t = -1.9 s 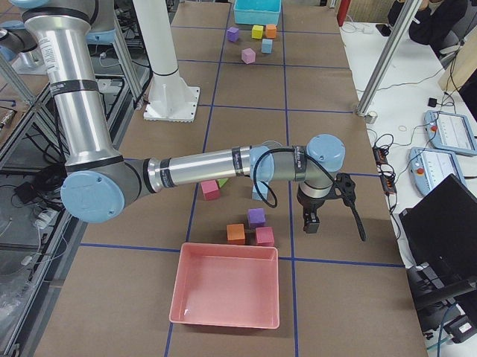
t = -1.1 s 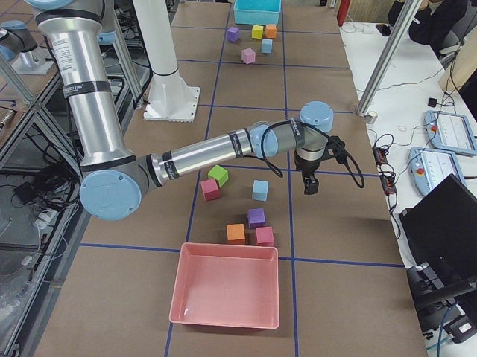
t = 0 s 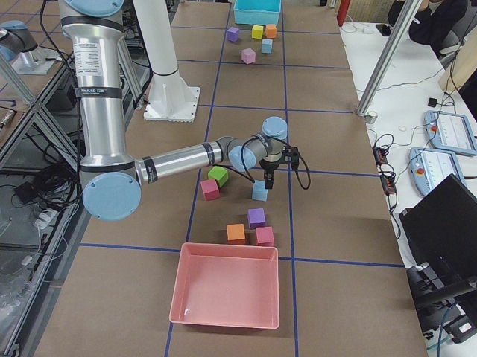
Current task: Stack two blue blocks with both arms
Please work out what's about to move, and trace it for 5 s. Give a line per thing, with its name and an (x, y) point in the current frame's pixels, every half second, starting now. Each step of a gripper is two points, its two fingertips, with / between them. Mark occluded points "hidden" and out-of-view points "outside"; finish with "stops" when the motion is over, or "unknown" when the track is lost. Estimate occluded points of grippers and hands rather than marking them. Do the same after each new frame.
light blue block: (260, 190) (260, 190) (260, 190) (260, 190) (260, 190) (261, 183) (263, 162) (265, 142) (264, 125) (258, 116) (253, 107)
robot's left gripper: outside outside outside outside outside outside outside outside (290, 0)/(289, 6) (288, 18)/(287, 24) (284, 30)/(284, 37)
robot's right gripper: (267, 169)/(267, 188) (265, 180)/(266, 198) (264, 183)/(265, 202) (262, 182)/(263, 200) (262, 183)/(262, 199) (262, 186)/(262, 197) (267, 174)/(267, 185) (273, 144)/(273, 154) (264, 117)/(263, 125) (255, 105)/(253, 113) (252, 103)/(251, 110)

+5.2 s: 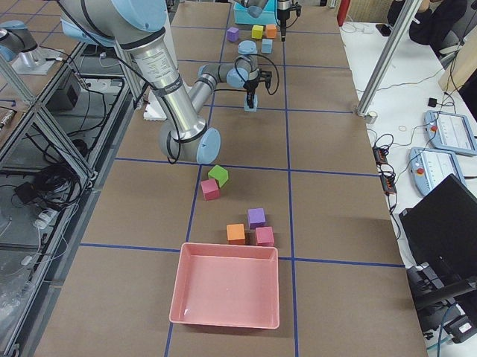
robot's left gripper: (283, 34)/(282, 40) (276, 37)/(276, 44) (273, 36)/(273, 43) (272, 38)/(271, 45) (270, 37)/(270, 45) (270, 37)/(270, 45) (270, 38)/(270, 45) (269, 39)/(269, 46) (269, 41)/(268, 48) (269, 44)/(268, 50) (269, 46)/(269, 51)
robot's right gripper: (253, 101)/(252, 108) (256, 100)/(256, 107) (257, 102)/(257, 109) (259, 103)/(259, 110) (260, 100)/(260, 107) (260, 99)/(259, 108) (263, 92)/(263, 104) (287, 87)/(287, 101) (310, 103)/(315, 119) (330, 134)/(339, 153) (341, 159)/(352, 182)

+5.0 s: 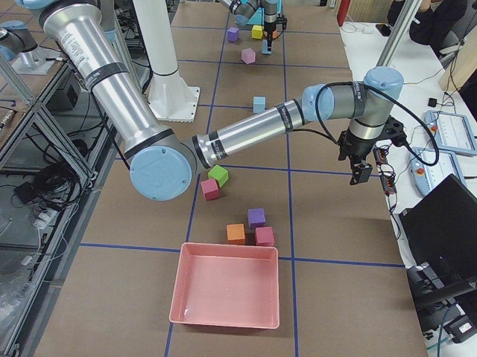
light blue block: (267, 46) (273, 46) (270, 56) (267, 67) (264, 79) (261, 90) (260, 93) stops
robot's left gripper: (269, 46)/(269, 51) (276, 45)/(276, 50) (274, 55)/(274, 60) (263, 75)/(264, 81) (261, 87)/(261, 94) (264, 91)/(264, 98) (264, 92)/(264, 99) (263, 93)/(263, 100) (263, 94)/(262, 101) (263, 91)/(263, 101) (269, 76)/(269, 86)
robot's right gripper: (341, 161)/(352, 183) (342, 176)/(354, 201) (341, 198)/(352, 225) (333, 209)/(344, 237) (328, 214)/(337, 243) stops

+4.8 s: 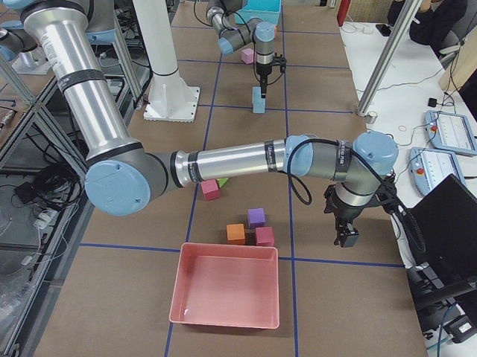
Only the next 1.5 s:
robot's left gripper: (264, 86)/(264, 97) (284, 45)/(282, 55) outside/(294, 3) outside

